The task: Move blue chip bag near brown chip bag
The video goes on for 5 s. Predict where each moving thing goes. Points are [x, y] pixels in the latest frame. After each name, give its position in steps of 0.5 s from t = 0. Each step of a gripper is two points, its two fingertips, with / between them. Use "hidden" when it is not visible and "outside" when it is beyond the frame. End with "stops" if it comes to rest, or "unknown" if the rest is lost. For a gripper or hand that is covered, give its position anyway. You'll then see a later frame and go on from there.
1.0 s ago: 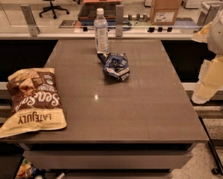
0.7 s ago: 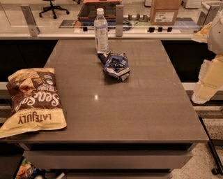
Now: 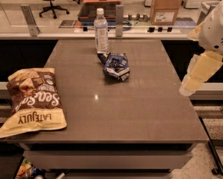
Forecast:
robot gripper: [185, 93]/[188, 36] [164, 85]/[180, 40] [147, 79]/[172, 43] [137, 70]/[166, 40] [136, 66]/[165, 38] [123, 75]/[152, 46] [110, 83]/[138, 54] [104, 81]/[131, 54] [99, 75]/[125, 52] [101, 71]/[119, 56] [102, 66]/[112, 59]

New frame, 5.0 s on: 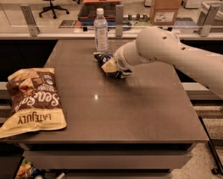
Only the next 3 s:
blue chip bag: [114, 65] [114, 65] [112, 66] [109, 67] [105, 79] [97, 92] [90, 99]
robot gripper: [102, 66]/[112, 59] [103, 65]/[111, 59] [102, 66]/[110, 59] [100, 67]/[108, 59] [94, 79]/[103, 68] [85, 94]/[96, 80] [77, 102]/[89, 87]

